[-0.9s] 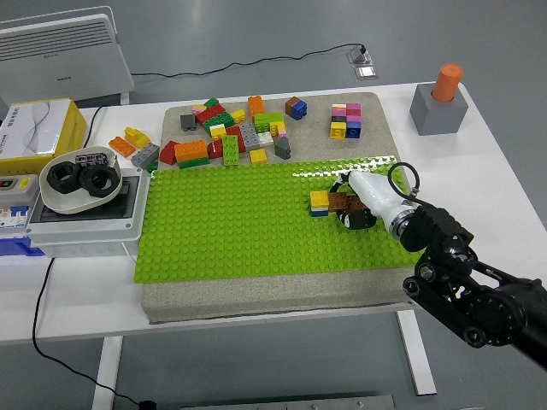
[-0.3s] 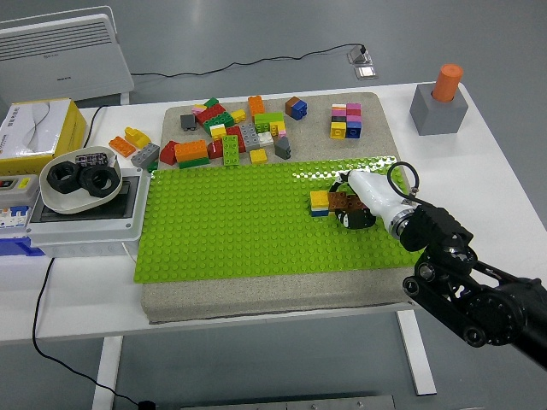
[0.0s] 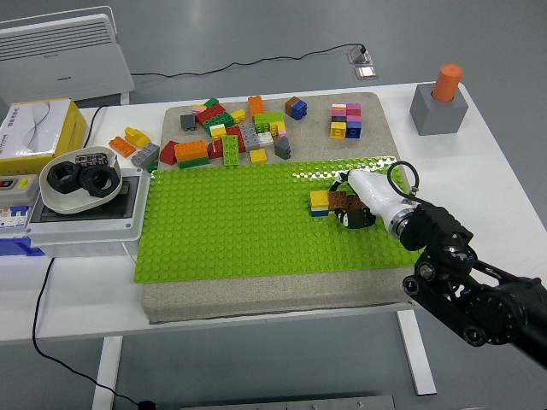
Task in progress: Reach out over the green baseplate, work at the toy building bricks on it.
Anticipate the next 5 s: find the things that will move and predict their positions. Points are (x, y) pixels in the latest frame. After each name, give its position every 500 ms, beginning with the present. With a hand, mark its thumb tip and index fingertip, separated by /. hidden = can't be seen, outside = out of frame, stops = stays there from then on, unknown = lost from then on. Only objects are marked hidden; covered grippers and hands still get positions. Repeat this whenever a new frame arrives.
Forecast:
white and black robot hand: (335, 208)/(331, 191) (334, 208)/(330, 192) (334, 208)/(330, 192) (335, 209)/(330, 192) (335, 210)/(330, 191) (335, 210)/(329, 189) (334, 208)/(328, 188) (332, 207)/(327, 187) (337, 206)/(329, 179) (346, 199)/(355, 161) (330, 209)/(336, 184)

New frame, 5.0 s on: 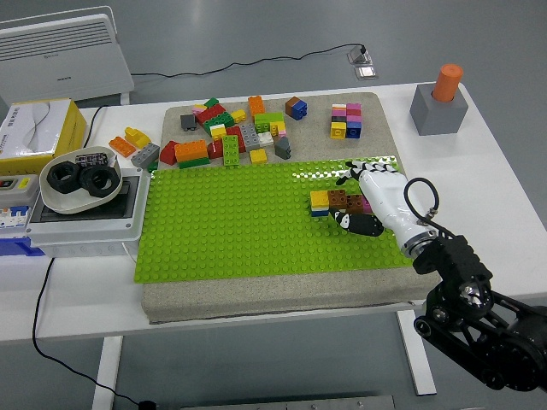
white and black robot hand: (330, 209)/(336, 184) (324, 218)/(334, 191) (323, 221)/(335, 196) (322, 220)/(335, 196) (325, 220)/(335, 196) (324, 222)/(334, 196) (324, 222)/(334, 196) (321, 220)/(333, 195) (313, 215)/(329, 187) (302, 213)/(315, 186) (337, 211)/(349, 179)

